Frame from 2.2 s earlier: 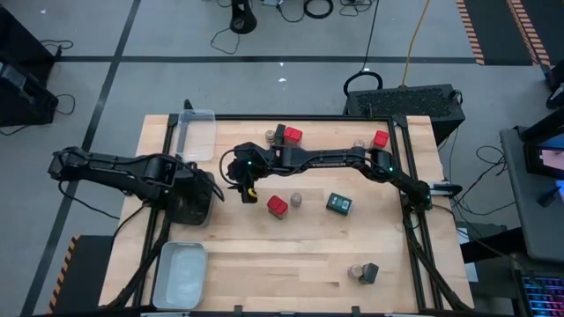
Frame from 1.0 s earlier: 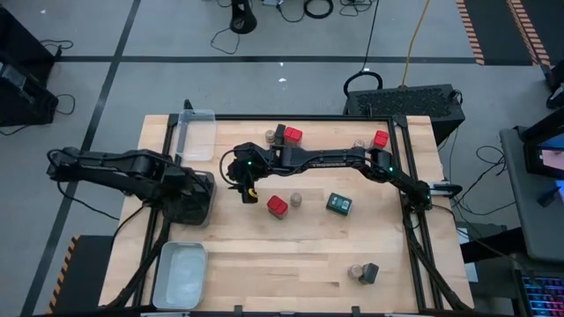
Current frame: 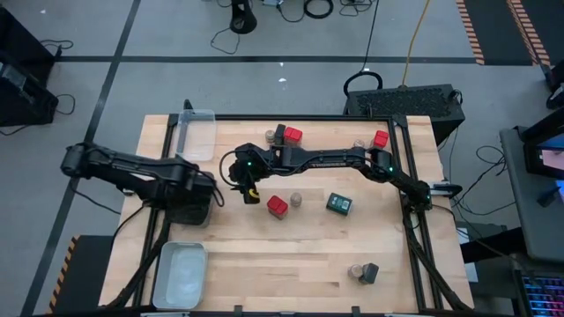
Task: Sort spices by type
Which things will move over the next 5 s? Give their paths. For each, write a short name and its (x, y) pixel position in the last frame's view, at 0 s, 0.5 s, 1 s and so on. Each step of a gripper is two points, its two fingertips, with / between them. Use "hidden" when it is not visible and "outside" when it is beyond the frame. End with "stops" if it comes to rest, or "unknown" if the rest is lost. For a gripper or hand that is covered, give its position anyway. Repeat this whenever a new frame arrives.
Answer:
robot's left gripper: (175, 202)/(175, 202) (177, 199)/(177, 199) (181, 195)/(181, 195) (184, 192)/(184, 192) (185, 193)/(185, 193) (205, 190)/(205, 190) (215, 195)/(215, 195) (220, 177)/(220, 181) (219, 170)/(221, 185) (219, 173)/(221, 188) (220, 175)/(222, 190)
robot's right gripper: (232, 188)/(230, 176) (232, 188)/(230, 176) (232, 188)/(230, 176) (232, 188)/(230, 176) (232, 188)/(230, 176) (252, 174)/(251, 162) (276, 135)/(277, 125) (279, 123)/(284, 113) (275, 137)/(280, 121) stops

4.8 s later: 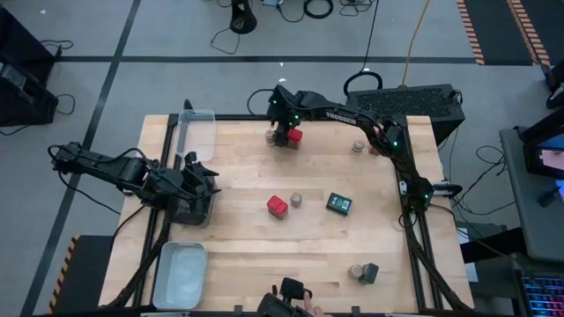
dark green spice tin: (279, 136) hidden hidden hidden hidden (262, 178) (255, 197) (242, 220) (232, 225) stops
robot's left gripper: (219, 175)/(221, 190) (220, 175)/(222, 190) (220, 175)/(222, 190) (220, 175)/(222, 190) (220, 175)/(222, 190) (220, 176)/(222, 192) (222, 183)/(222, 198) (227, 197)/(224, 212) (229, 210)/(222, 224) (229, 214)/(223, 226) (228, 216)/(224, 225)
robot's right gripper: (275, 137)/(281, 121) (276, 142)/(282, 126) (276, 140)/(280, 126) (277, 139)/(280, 128) (273, 139)/(275, 127) (264, 170)/(261, 157) (257, 200)/(249, 188) (247, 227)/(235, 216) (239, 227)/(227, 215) (235, 223)/(223, 210) (235, 225)/(222, 210)

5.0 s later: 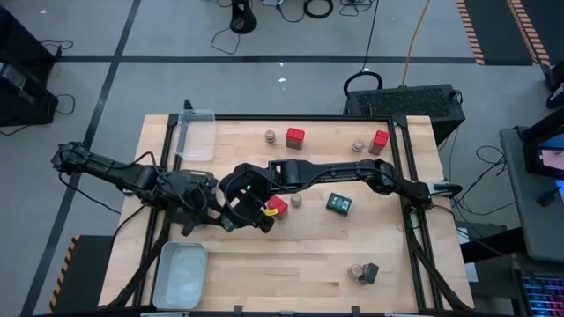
dark green spice tin: (229, 222) (229, 217) (216, 201) (199, 203) (196, 206) (198, 210) (199, 210) (198, 210) (196, 210) (195, 210) hidden
robot's left gripper: (228, 216)/(224, 225) (228, 213)/(225, 222) (208, 198)/(207, 207) (190, 198)/(190, 206) (191, 202)/(192, 210) (195, 204)/(196, 212) (195, 204)/(196, 212) (196, 204)/(197, 215) (196, 205)/(196, 216) (188, 204)/(188, 216) (181, 213)/(181, 214)
robot's right gripper: (235, 225)/(222, 210) (238, 217)/(223, 199) (255, 193)/(245, 174) stops

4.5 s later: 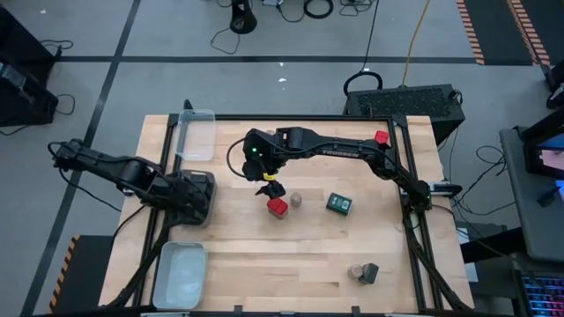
robot's left gripper: (188, 204)/(188, 216) (181, 213)/(181, 214) (173, 213)/(173, 213) (176, 214)/(176, 214) (180, 210)/(180, 210) (184, 206)/(184, 206) (181, 203)/(181, 203) (204, 198)/(204, 198) (226, 194)/(226, 194) (229, 193)/(229, 196) (231, 193)/(231, 197)
robot's right gripper: (256, 193)/(247, 175) (256, 191)/(247, 173) (256, 191)/(247, 173) (256, 192)/(247, 173) (256, 192)/(247, 173) (255, 190)/(246, 171) (254, 188)/(246, 169) (256, 176)/(251, 156) (288, 176)/(288, 156) (300, 183)/(303, 162) (300, 204)/(305, 182)

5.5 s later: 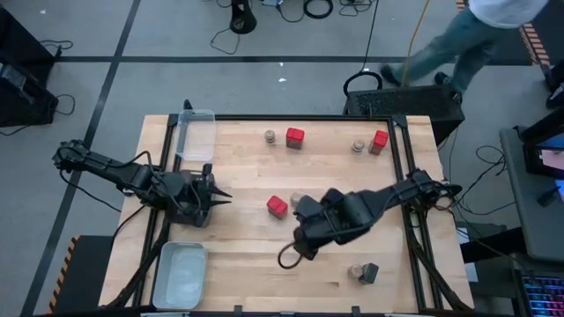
robot's left gripper: (233, 197)/(232, 202) (232, 200)/(231, 204) (231, 206)/(230, 210) (232, 206)/(231, 210) (234, 203)/(233, 208) (231, 184)/(231, 189) stops
robot's right gripper: (302, 233)/(316, 214) (307, 260)/(326, 245) (321, 264)/(341, 253) (361, 267)/(385, 263) (365, 267)/(387, 264) (365, 266)/(388, 264) (365, 263)/(388, 263) (363, 264)/(386, 264) (361, 270)/(382, 269) (363, 272)/(379, 272) (364, 273)/(376, 273)

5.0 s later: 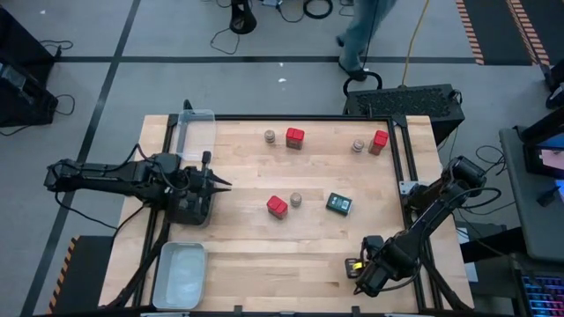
dark green spice tin: hidden hidden hidden (313, 232) (294, 232) (275, 229) (269, 226) (268, 226) (268, 225) (265, 221) (261, 216)
robot's left gripper: (233, 185)/(232, 190) (233, 185)/(232, 190) (232, 192)/(231, 196) (239, 197)/(238, 201) (252, 204)/(247, 216) (259, 213)/(254, 226) (267, 215)/(262, 228) (271, 221)/(265, 233) (270, 222)/(266, 231) (270, 221)/(267, 227) (269, 219)/(266, 226)
robot's right gripper: (364, 273)/(376, 273) (371, 271)/(378, 271) (371, 251)/(378, 251) (338, 232)/(343, 229) (297, 235)/(301, 231) (280, 233)/(282, 228) (276, 229)/(278, 224) (275, 228)/(277, 222) (276, 228)/(277, 222) (275, 228)/(277, 221) (277, 227)/(279, 216)

